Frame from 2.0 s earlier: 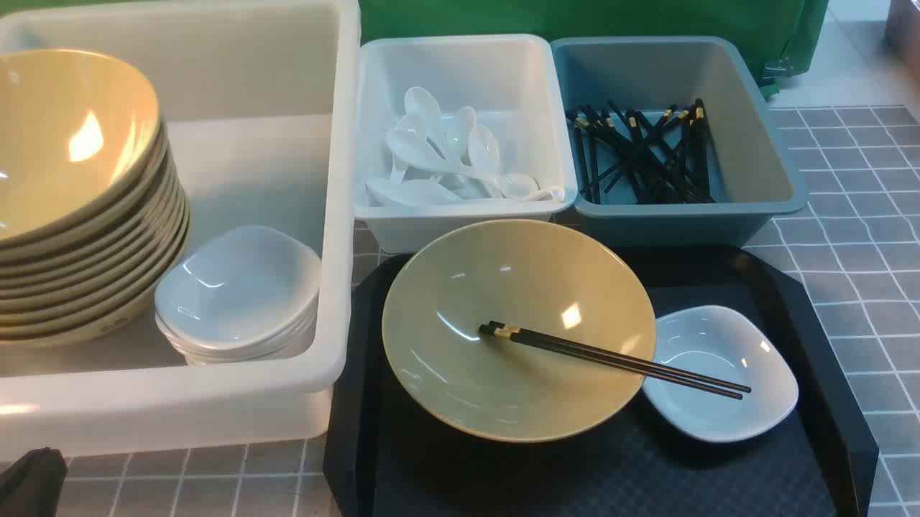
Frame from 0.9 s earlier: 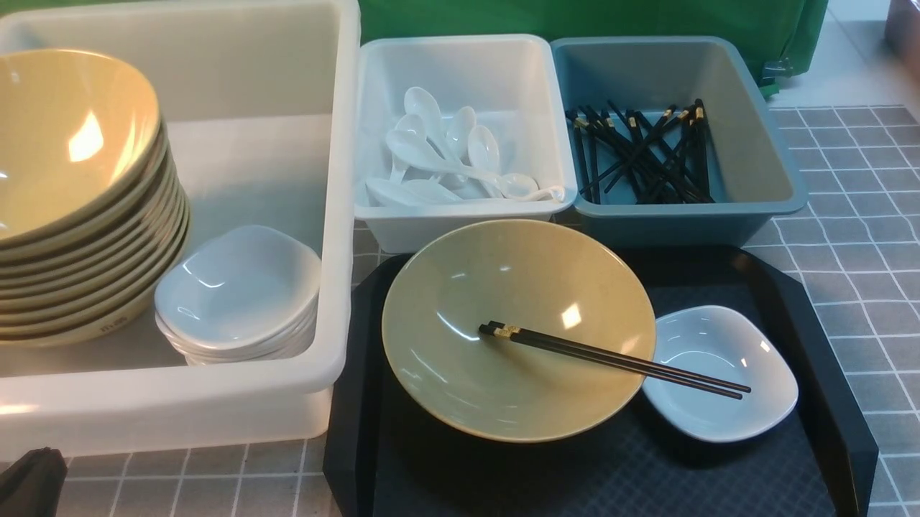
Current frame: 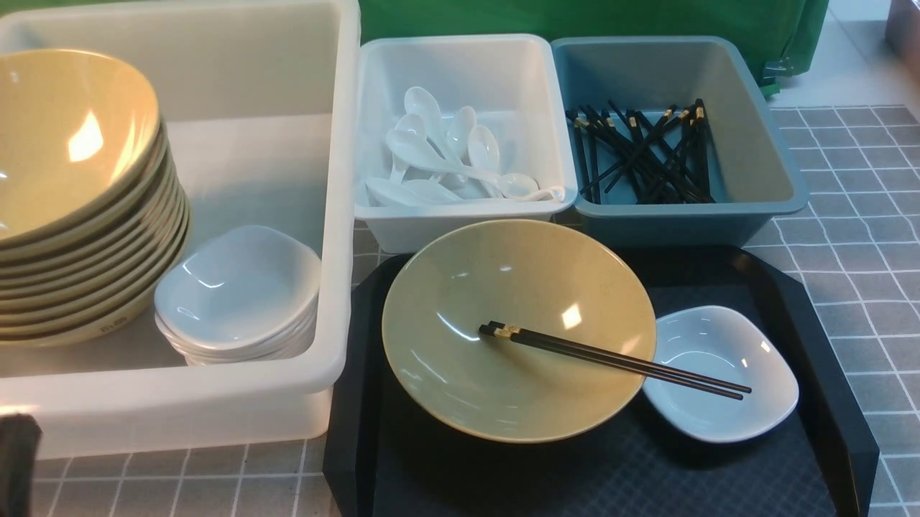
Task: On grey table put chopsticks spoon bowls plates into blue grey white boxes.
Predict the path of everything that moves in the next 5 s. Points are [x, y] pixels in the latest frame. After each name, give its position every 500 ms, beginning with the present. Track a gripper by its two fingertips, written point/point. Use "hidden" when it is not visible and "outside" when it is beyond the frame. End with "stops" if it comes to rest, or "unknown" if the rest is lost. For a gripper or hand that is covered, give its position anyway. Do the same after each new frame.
black chopstick with gold band: [620, 356] [620, 356] [620, 356] [620, 356] [620, 356] [620, 356] [620, 356] [617, 351] [609, 340] [604, 330] hidden
robot's left gripper: [22, 432]/[22, 432] outside outside outside [225, 375]/[225, 375] [244, 454]/[244, 455] [247, 425]/[247, 425] stops
robot's right gripper: outside outside outside outside [843, 310]/[848, 307] [591, 329]/[615, 291] [548, 366]/[572, 319] [553, 370]/[566, 346] [556, 358]/[560, 351] [544, 309]/[548, 302] outside

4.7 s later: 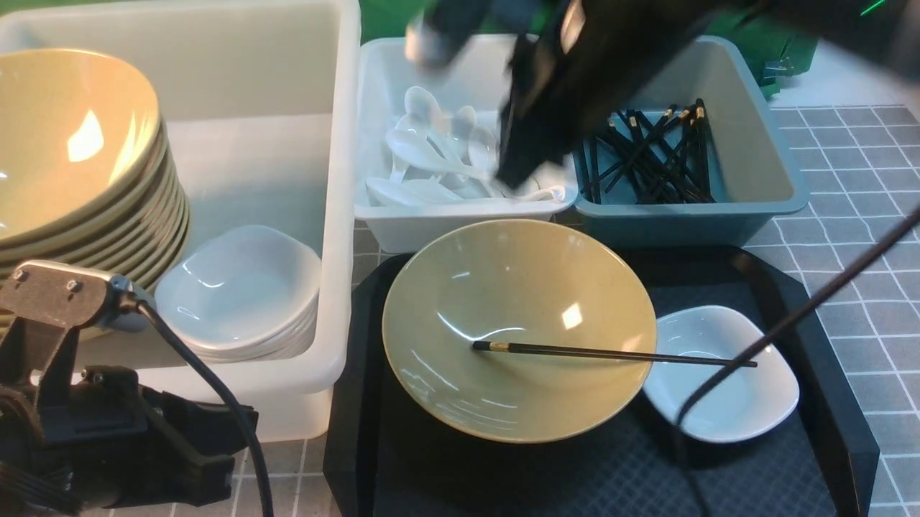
black chopstick with gold band: [614, 355] [614, 355] [614, 355] [610, 343] [621, 279] [670, 80] [634, 151] stops
robot's left gripper: [249, 422]/[250, 422] [264, 438]/[265, 438] [261, 424]/[262, 424] [262, 425]/[262, 425] [262, 426]/[262, 426] [260, 418]/[260, 418] [262, 411]/[262, 411] [363, 232]/[363, 232] [429, 237]/[445, 246] [411, 256]/[448, 286] [441, 288]/[454, 297]
robot's right gripper: [517, 160]/[522, 152] outside [579, 197]/[604, 168] [523, 359]/[542, 327] [512, 309]/[517, 301] outside [675, 20]/[719, 2] [817, 218]/[843, 200] [874, 430]/[877, 428] [866, 430]/[870, 427] [862, 421]/[866, 419]

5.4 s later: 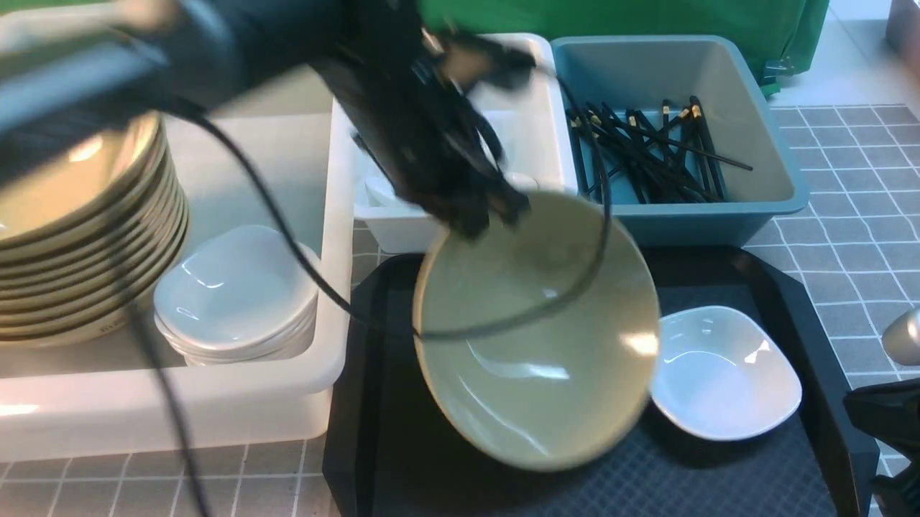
large yellow bowl: [536, 330] [308, 227] [80, 124] [29, 132] stops
white soup spoon: hidden hidden [568, 317] [568, 317] [568, 317] [552, 302] [473, 225] [458, 200] [459, 188] [460, 178] [460, 178]
small white dish: [717, 373] [717, 373] [717, 373] [717, 373] [717, 373] [717, 373] [717, 373] [717, 373] [717, 373] [672, 355] [445, 262]
robot's left gripper: [475, 227]/[477, 228] outside outside outside outside [168, 423]/[168, 423] [148, 383]/[148, 383] [148, 379]/[148, 379] [160, 385]/[160, 385] [159, 380]/[159, 380] [81, 357]/[81, 357]
robot's right gripper: [861, 417]/[865, 415] [859, 412]/[863, 409] [856, 410]/[862, 407] [849, 403]/[855, 400] [679, 373]/[710, 353] [586, 356]/[607, 335] [532, 334]/[538, 318] [468, 127]/[502, 105] [699, 270]/[751, 246] [717, 361]/[759, 346] [643, 220]/[650, 217]

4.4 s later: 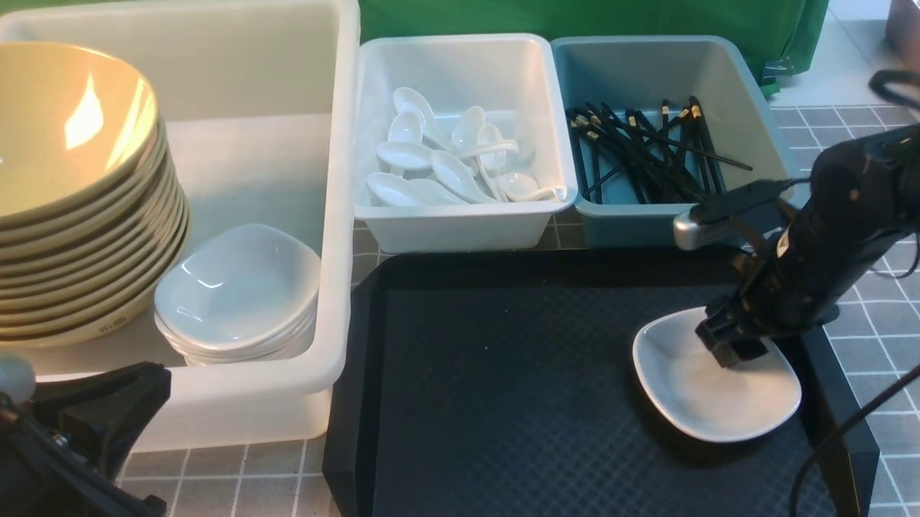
small white dish: [717, 373] [490, 281] [263, 188] [246, 247] [236, 283] stops
robot's left gripper: [159, 380]/[159, 380] [101, 359]/[101, 359] [70, 356]/[70, 356] [73, 364]/[74, 365] [73, 365]/[74, 365] [73, 365]/[74, 365] [74, 366]/[75, 366] [74, 365]/[74, 366] [74, 366]/[75, 366] [74, 366]/[75, 366] [26, 429]/[26, 429]
robot's right gripper: [721, 359]/[768, 340] [692, 284]/[698, 281] [304, 157]/[312, 152] [322, 160]/[349, 136] [683, 239]/[686, 235] [809, 504]/[812, 500] [901, 426]/[905, 422] outside outside stops

